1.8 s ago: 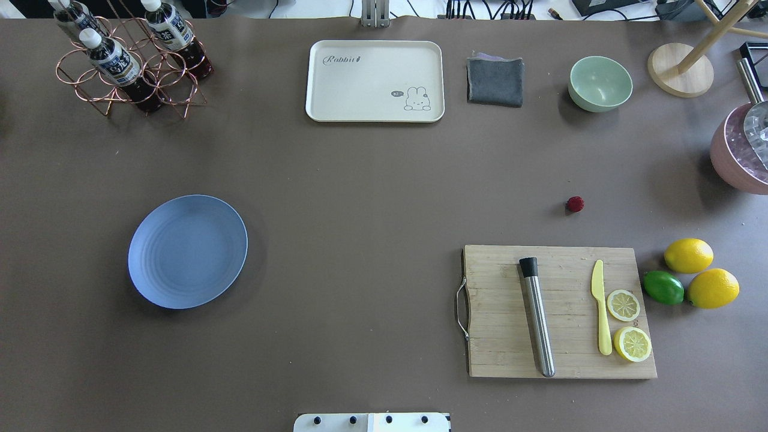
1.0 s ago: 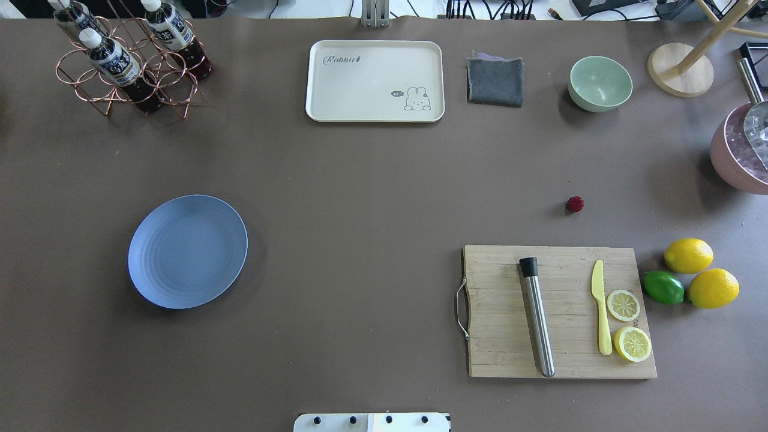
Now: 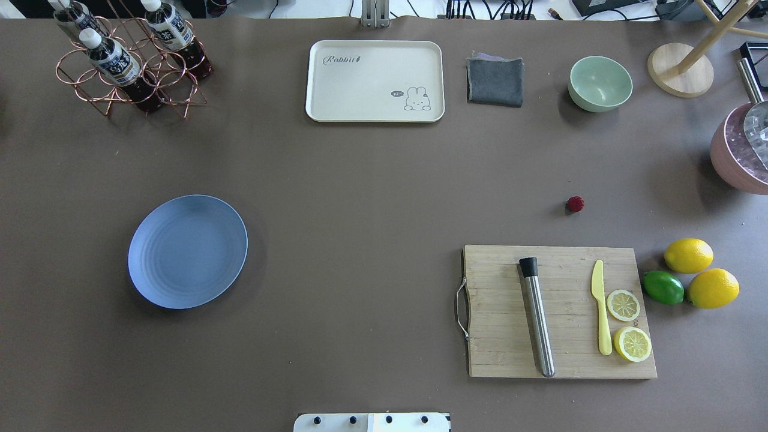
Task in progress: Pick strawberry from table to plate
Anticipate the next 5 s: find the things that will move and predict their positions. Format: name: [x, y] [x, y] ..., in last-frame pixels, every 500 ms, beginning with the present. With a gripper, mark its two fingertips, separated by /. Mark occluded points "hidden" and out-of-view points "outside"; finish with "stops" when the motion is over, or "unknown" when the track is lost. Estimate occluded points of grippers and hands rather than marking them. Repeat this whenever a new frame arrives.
blue plate: [188, 251] [188, 251] [188, 251] [188, 251] [188, 251] [188, 251] [188, 251] [196, 250] [248, 229] [312, 208] [362, 203]
robot's left gripper: outside outside outside outside/[5, 177] [60, 210]/[94, 217] [112, 237]/[146, 241] [135, 243]/[157, 245] [148, 241]/[160, 242] [195, 221]/[197, 221] [273, 190]/[274, 190] [310, 196]/[311, 196]

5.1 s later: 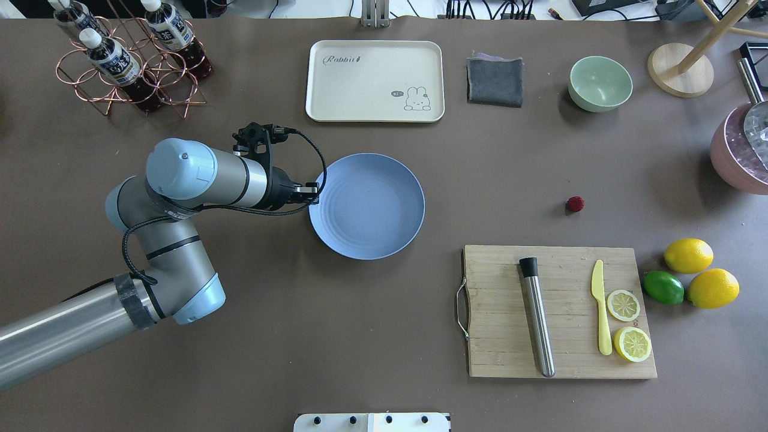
robot's left gripper: [314, 199]/[316, 199] [301, 199]/[320, 198] [188, 171]/[223, 175] [50, 134]/[81, 147] outside outside outside stops
robot's right gripper: outside outside outside outside outside [707, 178]/[752, 181] [593, 174]/[636, 182] [557, 178]/[598, 185] [555, 184]/[596, 191] [555, 189]/[593, 195] [555, 192]/[592, 198]

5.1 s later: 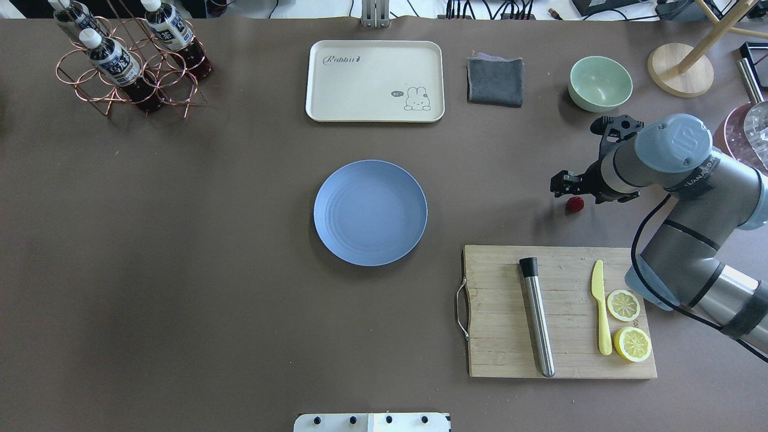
red strawberry: [575, 204] [575, 204] [562, 199] [513, 192] [463, 186] hidden hidden hidden hidden [374, 217] [374, 217]
robot's right gripper: [555, 193]/[592, 198] [554, 198]/[579, 202] [551, 197]/[566, 199] [517, 177]/[531, 183] [442, 181]/[455, 189] [378, 193]/[389, 202] [368, 209]/[379, 219] [368, 212]/[380, 221] [362, 200]/[391, 220] [392, 168]/[430, 190] [504, 130]/[548, 142]

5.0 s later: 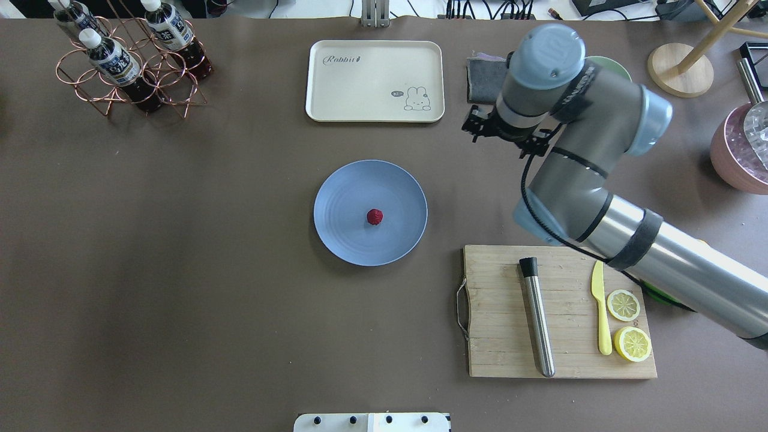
robot's right gripper: [491, 134]/[534, 147] [643, 126]/[692, 125] outside outside outside outside outside outside outside stops

